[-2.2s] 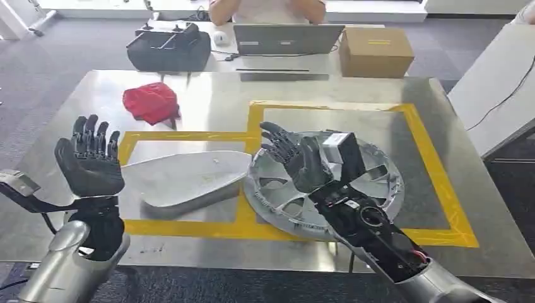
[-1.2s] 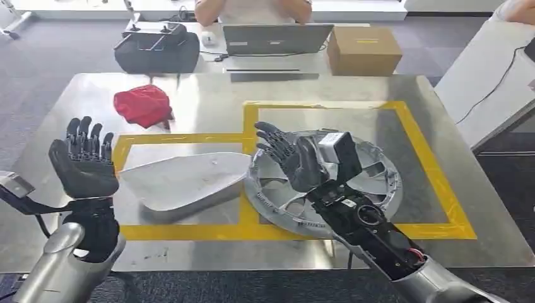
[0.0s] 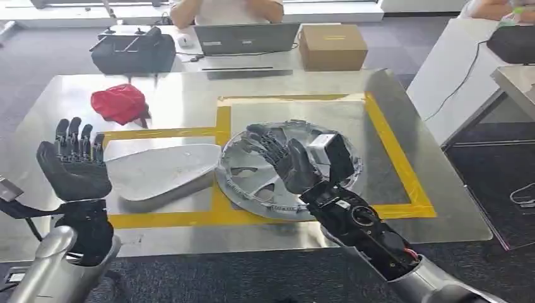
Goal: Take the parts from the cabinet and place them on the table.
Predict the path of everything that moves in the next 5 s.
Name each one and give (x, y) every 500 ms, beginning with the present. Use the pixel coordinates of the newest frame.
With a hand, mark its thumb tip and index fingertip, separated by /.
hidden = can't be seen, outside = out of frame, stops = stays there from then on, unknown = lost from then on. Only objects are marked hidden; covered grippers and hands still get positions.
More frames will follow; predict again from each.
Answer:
left robot hand: (45, 142)/(64, 120) (48, 141)/(69, 118) (48, 142)/(67, 120) (59, 141)/(77, 118) (46, 143)/(65, 121) (60, 138)/(79, 116) (57, 138)/(75, 115) (48, 140)/(67, 118) (37, 146)/(57, 123) (42, 143)/(61, 121) (35, 146)/(54, 123)
right robot hand: (293, 140)/(247, 127) (298, 138)/(251, 125) (295, 138)/(248, 126) (304, 139)/(257, 125) (296, 140)/(249, 127) (308, 137)/(261, 122) (305, 138)/(258, 123) (300, 138)/(253, 125) (292, 139)/(245, 126) (293, 139)/(246, 126) (289, 138)/(242, 125)

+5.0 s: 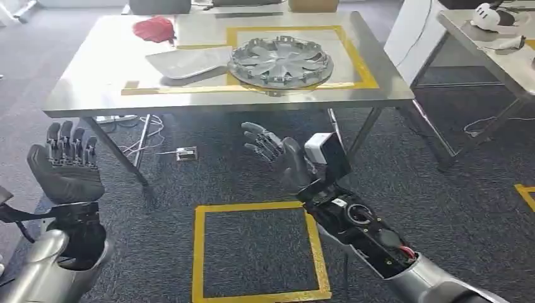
left robot hand: (35, 146)/(54, 123) (43, 141)/(62, 120) (48, 141)/(67, 119) (44, 143)/(64, 121) (41, 145)/(60, 123) (43, 144)/(62, 122) (40, 145)/(59, 122) (44, 142)/(64, 120) (42, 145)/(62, 122) (40, 147)/(60, 125) (37, 148)/(57, 126)

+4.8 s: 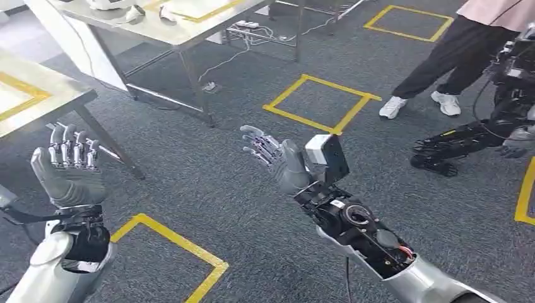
left robot hand: (38, 149)/(59, 126) (36, 147)/(56, 125) (33, 146)/(53, 124) (32, 145)/(51, 123) (33, 146)/(52, 124) (35, 146)/(54, 123) (37, 145)/(56, 123) (38, 144)/(58, 122) (31, 144)/(51, 121) stops

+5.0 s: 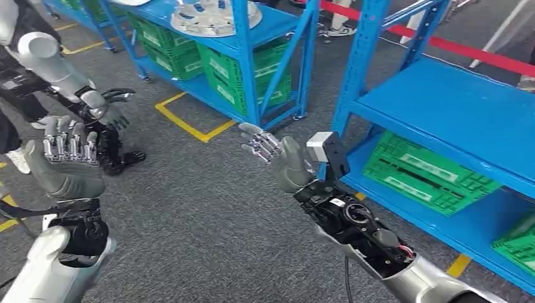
right robot hand: (288, 138)/(239, 126) (288, 139)/(239, 126) (293, 138)/(249, 124) (310, 146)/(272, 130) (316, 152)/(283, 134) (316, 155)/(288, 134) (317, 156)/(293, 135) (307, 155)/(283, 135) (308, 154)/(284, 134) stops

